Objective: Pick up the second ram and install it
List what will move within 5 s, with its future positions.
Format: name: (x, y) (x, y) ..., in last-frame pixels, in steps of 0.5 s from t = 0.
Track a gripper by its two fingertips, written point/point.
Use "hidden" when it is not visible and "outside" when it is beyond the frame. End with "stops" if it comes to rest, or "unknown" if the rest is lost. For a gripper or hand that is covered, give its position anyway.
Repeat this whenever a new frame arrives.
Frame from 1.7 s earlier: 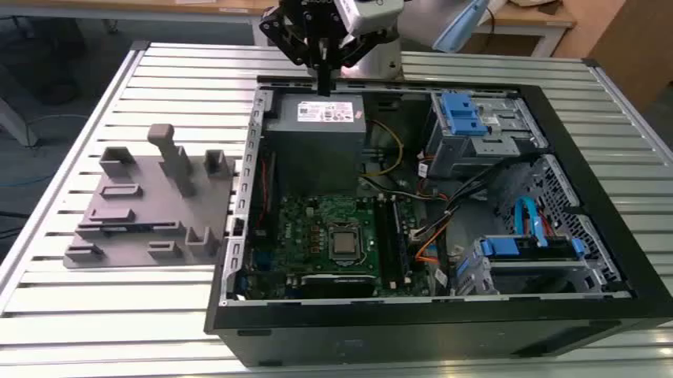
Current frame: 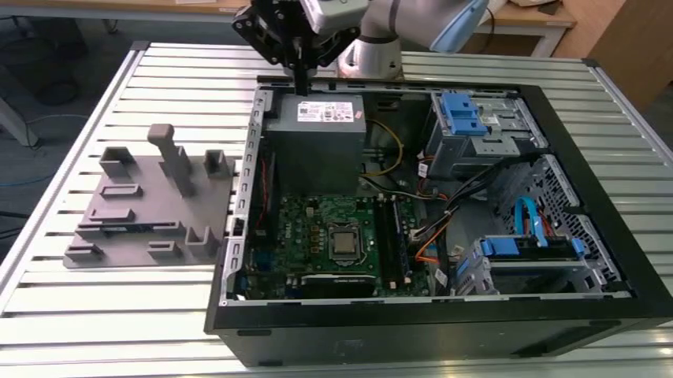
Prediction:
gripper: (304, 92)/(304, 92) (295, 92)/(295, 92) (289, 92)/(288, 92) (278, 92)/(277, 92) (265, 92)/(264, 92) (251, 91)/(251, 91) (239, 91)/(239, 91) (226, 91)/(226, 91) (215, 90)/(214, 90) (201, 90)/(201, 90) (188, 90)/(188, 90)

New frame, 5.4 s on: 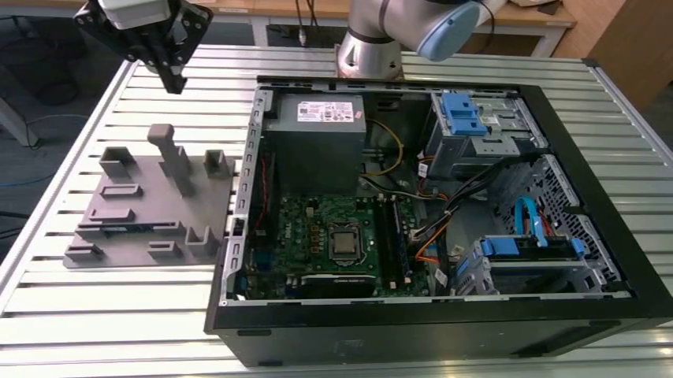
gripper: (179, 90)/(179, 90) (168, 90)/(167, 90) (156, 90)/(155, 89) (140, 90)/(140, 90) (130, 90)/(129, 90) (121, 91)/(121, 91) (113, 91)/(112, 91) (105, 93)/(104, 93) (101, 98)/(100, 98) (101, 103)/(100, 103) (99, 107)/(99, 107)

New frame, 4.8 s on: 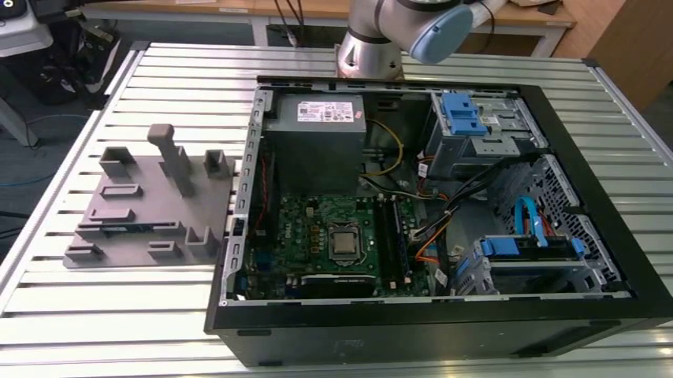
gripper: (100, 105)/(100, 105) (98, 109)/(98, 109) (97, 112)/(97, 112) (97, 114)/(96, 114) (96, 116)/(95, 116) (95, 118)/(94, 118) (94, 121)/(94, 120) (94, 123)/(93, 123) (93, 125)/(93, 125) stops

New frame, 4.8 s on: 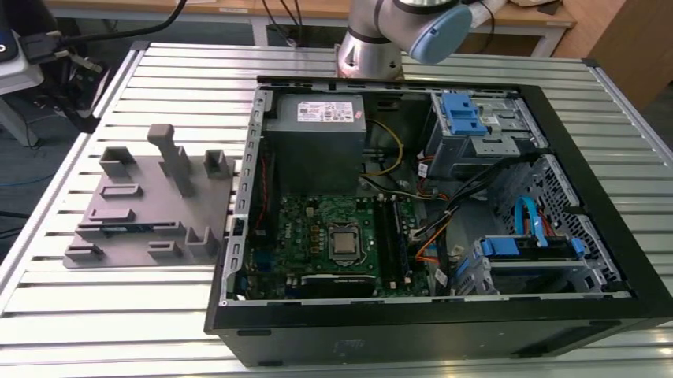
gripper: (91, 128)/(91, 128) (91, 130)/(91, 130) (91, 132)/(90, 132) (90, 134)/(90, 134) (90, 136)/(90, 136) (91, 139)/(90, 139) (89, 144)/(89, 144) (85, 154)/(85, 154) (85, 163)/(85, 163) (87, 168)/(87, 168) (92, 173)/(91, 173)

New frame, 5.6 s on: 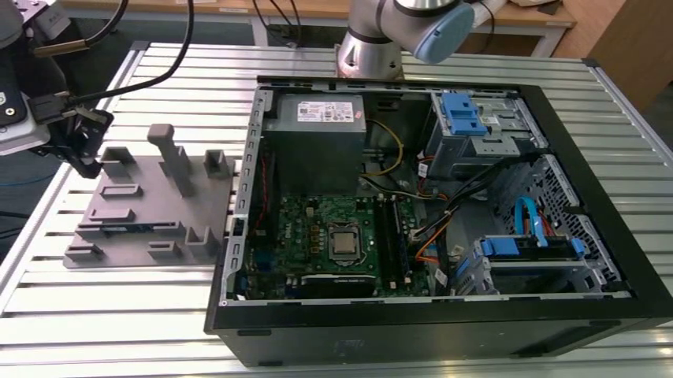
gripper: (94, 174)/(94, 174) (95, 174)/(94, 174) (95, 174)/(95, 174) (98, 177)/(98, 177) (103, 180)/(102, 180) (107, 183)/(107, 183) (111, 186)/(110, 186) (113, 188)/(113, 188) (115, 191)/(115, 191) stops

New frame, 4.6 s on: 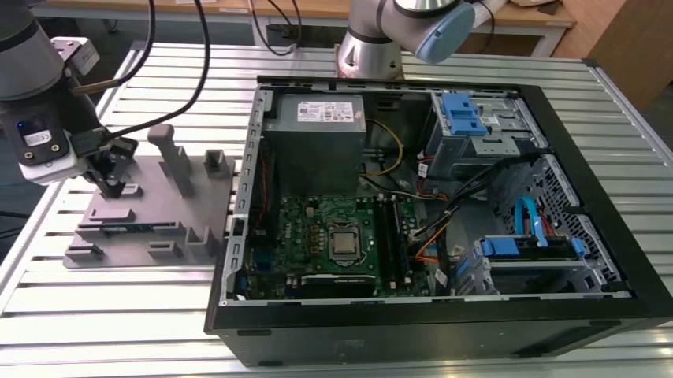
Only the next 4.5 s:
gripper: (117, 193)/(117, 193) (118, 195)/(118, 195) (119, 197)/(119, 197) (121, 201)/(121, 201) (124, 204)/(123, 204) (126, 208)/(126, 208) (127, 214)/(127, 214) stops

